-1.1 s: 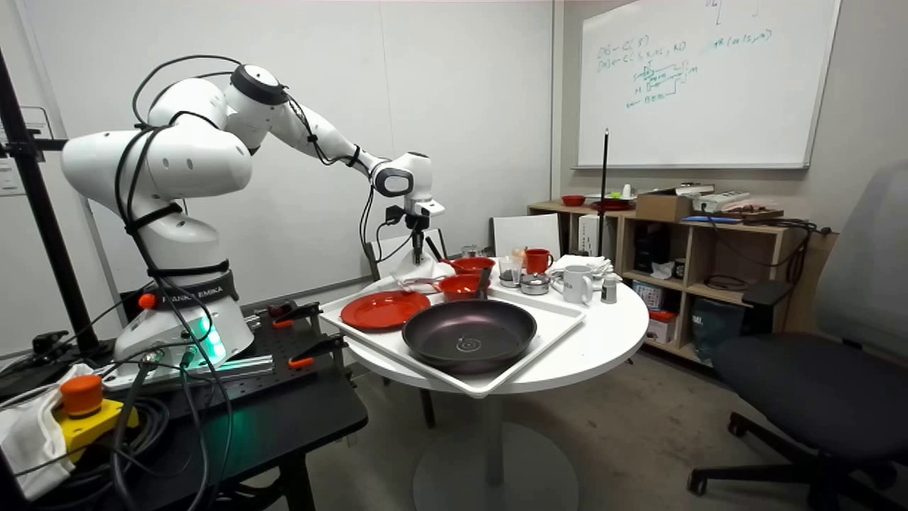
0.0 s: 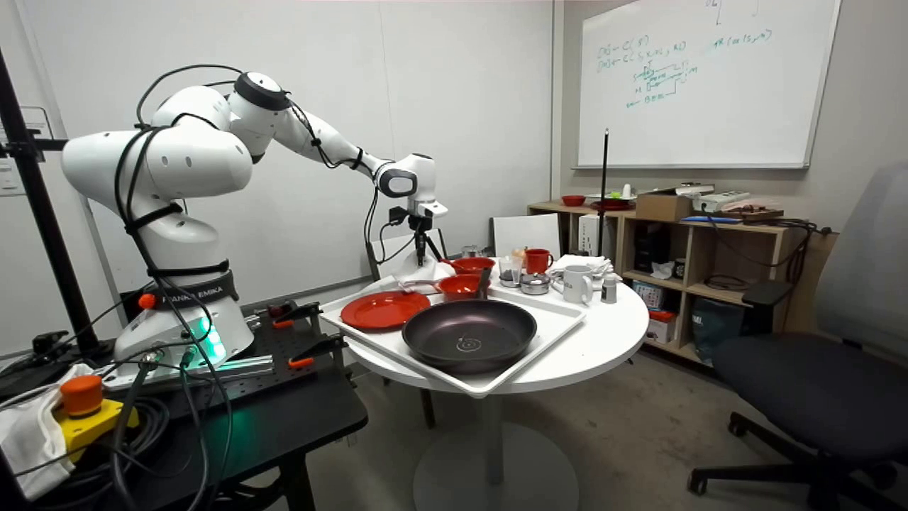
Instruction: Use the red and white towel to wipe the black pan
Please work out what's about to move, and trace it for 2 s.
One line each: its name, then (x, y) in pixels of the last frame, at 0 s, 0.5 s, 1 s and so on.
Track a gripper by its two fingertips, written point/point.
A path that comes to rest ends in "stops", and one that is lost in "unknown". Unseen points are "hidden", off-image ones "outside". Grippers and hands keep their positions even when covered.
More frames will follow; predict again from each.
gripper: (419, 267)/(418, 263) (419, 265)/(417, 257) (419, 261)/(416, 253) (419, 246)/(417, 239) (423, 238)/(425, 231)

